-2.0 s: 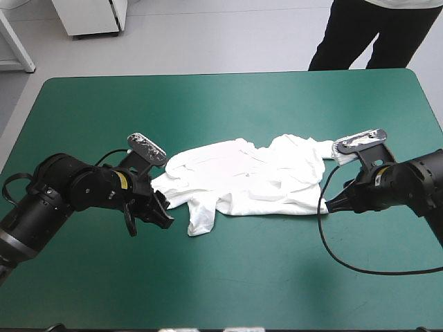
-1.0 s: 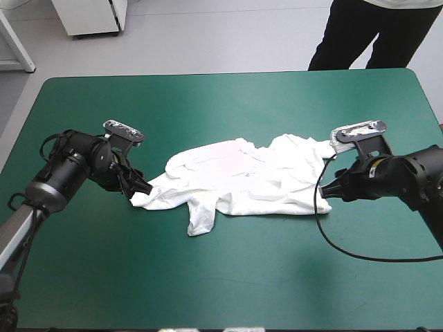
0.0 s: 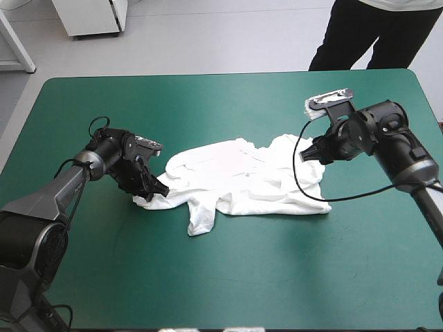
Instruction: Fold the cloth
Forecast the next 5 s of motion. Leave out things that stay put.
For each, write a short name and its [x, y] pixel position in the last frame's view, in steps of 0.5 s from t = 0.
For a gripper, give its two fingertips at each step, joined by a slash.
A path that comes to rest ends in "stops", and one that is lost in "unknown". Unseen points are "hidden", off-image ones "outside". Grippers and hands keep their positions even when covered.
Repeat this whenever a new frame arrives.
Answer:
white T-shirt: [241, 180] [241, 180] [241, 180] [241, 180] [242, 175] [241, 164] [228, 163] [241, 192] [245, 193] stops
left gripper: [148, 197]/[147, 200] [149, 198]/[147, 201] [149, 198]/[147, 201] [149, 198]/[147, 201] [146, 172]/[145, 176] [141, 118]/[140, 122] outside [80, 47]/[80, 55] [137, 63]/[137, 69] [161, 74]/[160, 83] [171, 82]/[170, 96]
right gripper: [315, 141]/[323, 163] [317, 130]/[321, 146] [325, 138]/[328, 152] [328, 144]/[328, 153] [328, 133]/[329, 137] [333, 101]/[334, 104] outside [406, 10]/[405, 17] [348, 38]/[348, 43] [332, 56]/[333, 63] [331, 68]/[333, 80]

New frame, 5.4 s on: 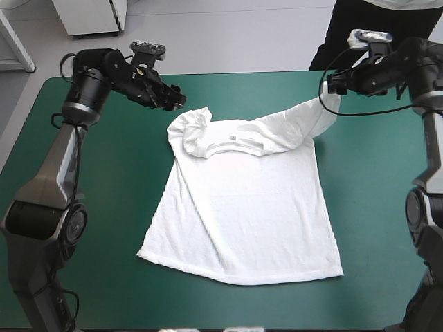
white T-shirt: [246, 197] [243, 203] [242, 208] [242, 209] [242, 209] [241, 208] [240, 208] [239, 207] [235, 197] [234, 168] [241, 175]
left gripper: [179, 89]/[178, 107] [167, 127]/[162, 149] [155, 177]/[149, 201] [153, 235]/[145, 257] [154, 245]/[145, 260] [152, 246]/[145, 257] [150, 247]/[146, 255] [148, 249]/[146, 252] [154, 221]/[153, 224] [143, 142]/[142, 147] [107, 64]/[107, 73]
right gripper: [330, 79]/[334, 93] [327, 126]/[333, 146] [323, 170]/[332, 194] [332, 177]/[340, 205] [338, 219]/[346, 247] [335, 240]/[341, 261] [329, 254]/[333, 267] [323, 269]/[326, 274] [313, 237]/[315, 241] [327, 154]/[329, 160] [385, 72]/[384, 80]

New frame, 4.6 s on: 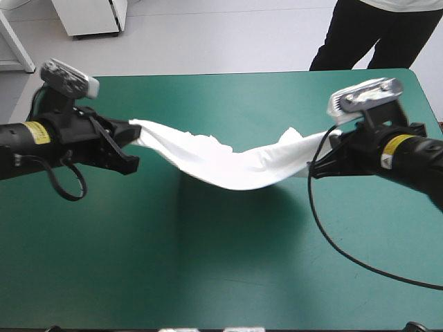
white T-shirt: [234, 162] [240, 171] [238, 139] [248, 89] [253, 56] [251, 74] [251, 105] [252, 147] [255, 181] [256, 190] [257, 192]
left gripper: [140, 127]/[139, 133] [101, 54]/[101, 62] [73, 6]/[75, 15] outside outside [168, 31]/[168, 36] [161, 107]/[161, 111] [162, 192]/[161, 195] [160, 252]/[158, 256] [154, 277]/[152, 281] [158, 243]/[155, 252]
right gripper: [331, 138]/[332, 145] [390, 66]/[388, 74] [411, 37]/[408, 46] outside outside [332, 39]/[333, 43] [332, 109]/[333, 113] [337, 192]/[339, 197] [351, 260]/[352, 264] [356, 279]/[358, 283] [352, 243]/[355, 252]

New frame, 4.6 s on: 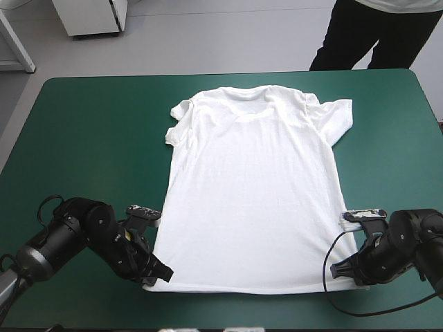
white T-shirt: [256, 191] [257, 193] [257, 195] [258, 196] [258, 196] [258, 196] [258, 196] [258, 196] [256, 192] [250, 176] [248, 153]
left gripper: [152, 282]/[150, 285] [160, 232]/[157, 242] [168, 183]/[164, 200] [174, 156]/[169, 174] [176, 163]/[174, 173] [179, 169]/[177, 172] [179, 169]/[178, 172] [179, 169]/[178, 172] [172, 161]/[171, 164] [152, 130]/[150, 134] [144, 94]/[143, 100]
right gripper: [356, 281]/[359, 285] [350, 231]/[353, 242] [344, 182]/[348, 200] [337, 151]/[343, 172] [331, 147]/[335, 166] [326, 146]/[329, 163] [325, 158]/[325, 172] [326, 165]/[327, 169] [329, 156]/[330, 159] [341, 127]/[342, 131] [350, 92]/[351, 98]

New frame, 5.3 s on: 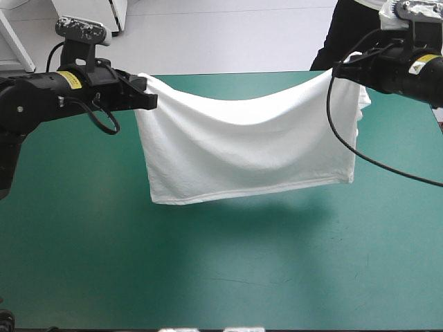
white T-shirt: [250, 138] [244, 90] [248, 102] [249, 141] [249, 163] [248, 184] [248, 199] stops
left gripper: [146, 80]/[145, 86] [164, 25]/[163, 30] [170, 75]/[169, 79] [168, 136]/[167, 139] [165, 168]/[161, 176] [161, 200]/[155, 214] [159, 213]/[153, 230] [163, 181]/[158, 199] [163, 170]/[160, 186] [162, 182]/[159, 191] [163, 192]/[161, 195]
right gripper: [352, 59]/[352, 66] [330, 28]/[331, 33] [322, 71]/[322, 76] [328, 149]/[330, 152] [330, 176]/[331, 185] [332, 203]/[333, 217] [335, 212]/[337, 232] [340, 183]/[344, 206] [343, 168]/[348, 194] stops

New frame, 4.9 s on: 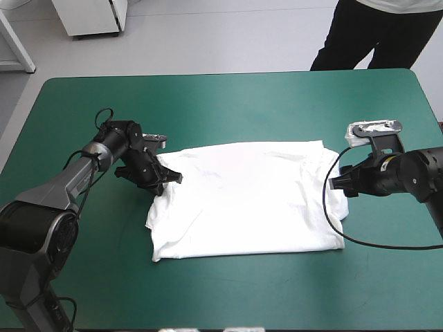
left gripper: [161, 192]/[159, 195] [179, 193]/[177, 196] [181, 184]/[178, 192] [180, 174]/[177, 187] [177, 181]/[173, 197] [170, 206]/[165, 225] [162, 231]/[157, 253] [164, 240]/[158, 258] [167, 243]/[161, 255] [162, 248]/[160, 251] [163, 247]/[160, 251]
right gripper: [341, 169]/[347, 196] [341, 169]/[347, 196] [341, 171]/[347, 197] [341, 173]/[347, 200] [341, 183]/[348, 210] [343, 201]/[350, 229] [345, 220]/[351, 248] [343, 224]/[350, 251] [339, 221]/[345, 247] [327, 225]/[328, 244] [332, 237]/[333, 243]

